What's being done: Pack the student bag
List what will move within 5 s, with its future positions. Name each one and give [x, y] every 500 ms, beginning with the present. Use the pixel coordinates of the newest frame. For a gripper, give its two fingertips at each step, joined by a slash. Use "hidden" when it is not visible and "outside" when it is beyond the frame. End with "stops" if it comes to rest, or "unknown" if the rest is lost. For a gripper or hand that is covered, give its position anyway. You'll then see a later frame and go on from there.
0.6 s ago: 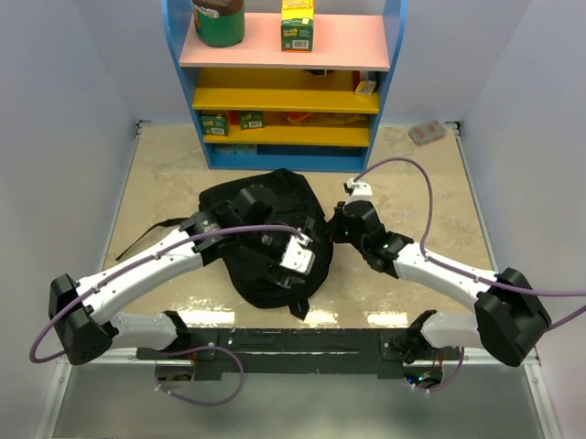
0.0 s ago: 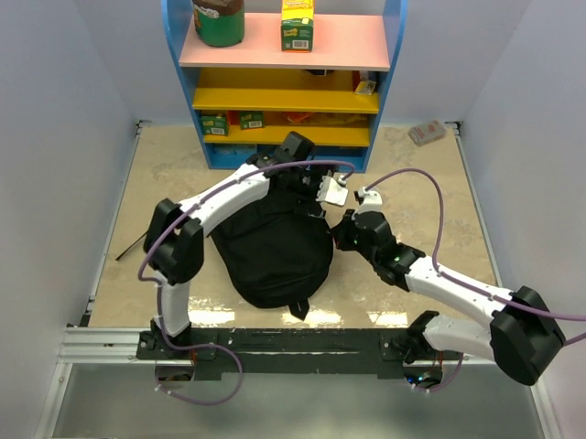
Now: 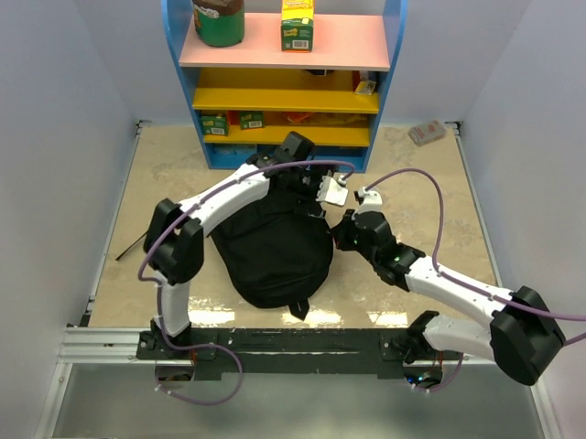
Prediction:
black backpack: [270, 236] [271, 236] [271, 235] [272, 235] [264, 234] [256, 232] [256, 232] [258, 232] [259, 230] stops
robot's left gripper: [332, 180]/[322, 211] [329, 209]/[313, 229] [326, 219]/[322, 224] [328, 208]/[328, 208] [318, 200]/[319, 200] [279, 175]/[286, 190] [305, 171]/[310, 200] [315, 182]/[315, 204] [311, 182]/[311, 182] [307, 176]/[307, 176] [296, 168]/[296, 168]
robot's right gripper: [332, 230]/[332, 230] [333, 227]/[333, 227] [333, 227]/[333, 227] [337, 228]/[337, 228] [339, 234]/[340, 234] [323, 221]/[323, 221] [324, 206]/[324, 206] [333, 203]/[333, 203] [332, 206]/[333, 206] [326, 219]/[326, 219] [312, 237]/[312, 237]

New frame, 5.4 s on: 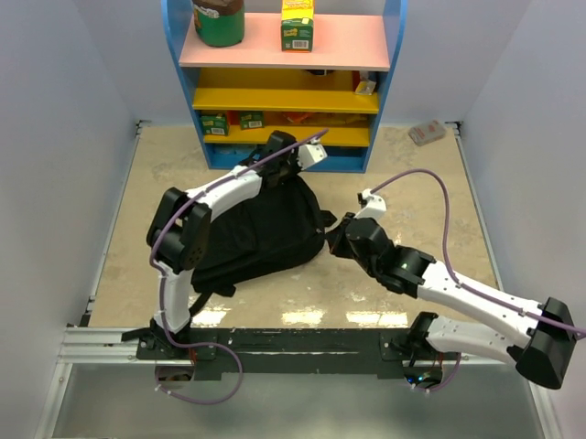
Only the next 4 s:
black backpack: [255, 230] [254, 234] [254, 235] [254, 235] [254, 235] [254, 235] [255, 240] [273, 241] [274, 241]
robot's left gripper: [284, 165]/[284, 165] [272, 158]/[285, 187] [309, 177]/[307, 205] [317, 183]/[310, 206] [316, 197]/[313, 204] [318, 202]/[318, 202] [322, 207]/[322, 207] [353, 228]/[352, 235] [302, 148]/[317, 179]
robot's right gripper: [328, 234]/[328, 234] [349, 223]/[349, 223] [331, 220]/[352, 219] [322, 228]/[338, 222] [324, 227]/[325, 227] [319, 236]/[319, 236] [298, 262]/[299, 262] [284, 276]/[310, 261] [303, 253]/[335, 245]

